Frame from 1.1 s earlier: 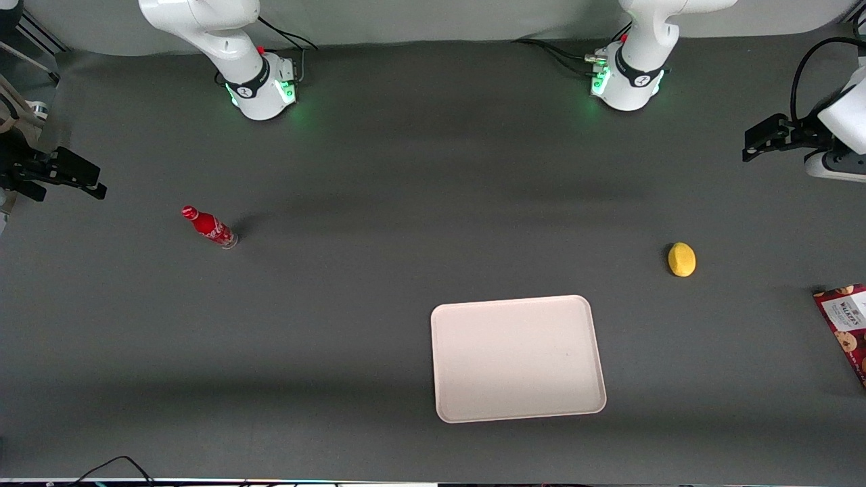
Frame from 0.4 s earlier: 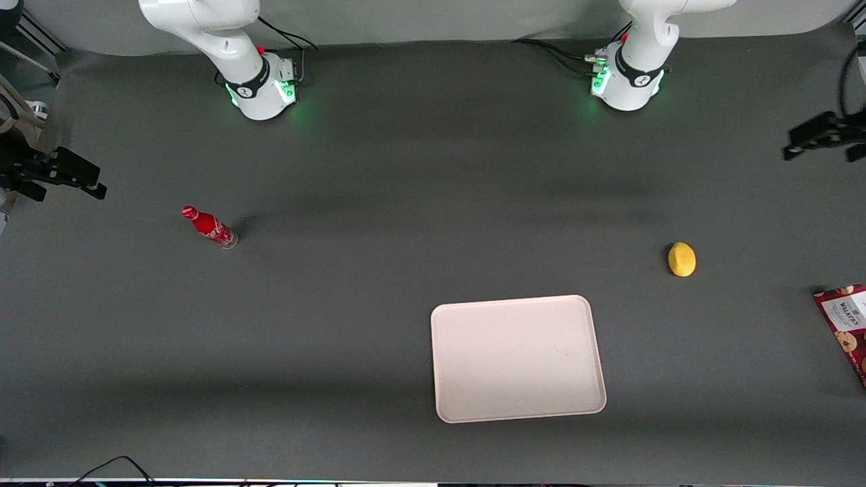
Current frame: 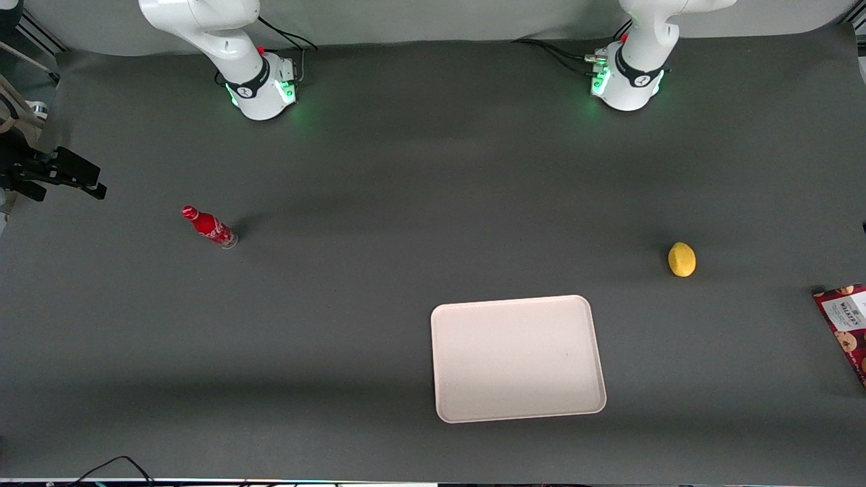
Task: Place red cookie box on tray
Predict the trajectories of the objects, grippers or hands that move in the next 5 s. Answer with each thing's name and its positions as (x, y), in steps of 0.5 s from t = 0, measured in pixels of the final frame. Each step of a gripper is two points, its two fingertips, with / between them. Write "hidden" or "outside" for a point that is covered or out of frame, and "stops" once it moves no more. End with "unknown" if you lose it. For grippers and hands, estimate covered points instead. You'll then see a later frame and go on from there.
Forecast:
red cookie box: (859, 338) (859, 338) (859, 338) (863, 340) (865, 339) (865, 335) (797, 327) (710, 333) (614, 345) (586, 348) (586, 348)
gripper: outside outside (856, 337)/outside (846, 334)/outside (858, 335)/(865, 335) outside (808, 316)/(815, 314) (648, 316)/(655, 314) (588, 340)/(594, 340) (585, 344)/(612, 341) (681, 268)/(733, 268)

